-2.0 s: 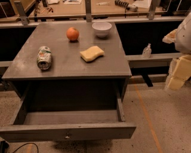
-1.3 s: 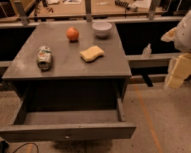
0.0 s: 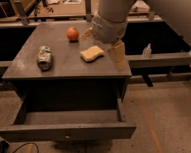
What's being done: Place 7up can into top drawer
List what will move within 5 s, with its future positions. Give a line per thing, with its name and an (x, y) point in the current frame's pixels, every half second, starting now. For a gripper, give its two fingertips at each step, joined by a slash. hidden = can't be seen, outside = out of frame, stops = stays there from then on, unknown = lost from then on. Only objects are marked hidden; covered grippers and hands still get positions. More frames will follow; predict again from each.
robot gripper: (81, 39)/(120, 71) (76, 37)/(115, 69) (65, 36)/(107, 64) (53, 36)/(98, 56) (44, 36)/(90, 51) (40, 37)/(87, 50) (31, 39)/(77, 48) (25, 44)/(69, 49) (26, 48)/(63, 51) (30, 52)/(57, 55) (34, 57)/(51, 58)

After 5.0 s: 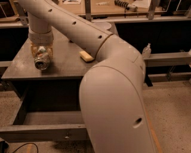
7up can: (42, 58) (43, 62) (40, 75) (42, 93) (47, 99) (53, 100) (56, 96) (59, 100) (60, 109) (59, 112) (59, 112)
robot gripper: (34, 57)/(51, 58) (36, 59)/(54, 64) (34, 71)/(52, 78) (39, 86)/(53, 98) (45, 92)/(58, 104) (52, 93)/(62, 105) (55, 90)/(65, 102) (54, 86)/(69, 101) (53, 84)/(75, 104) (53, 84)/(76, 104) (54, 85)/(72, 101)

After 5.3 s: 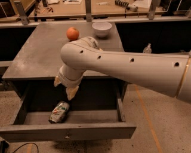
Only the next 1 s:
robot gripper: (55, 86)/(69, 100) (60, 76)/(63, 79) (60, 54)/(64, 57)

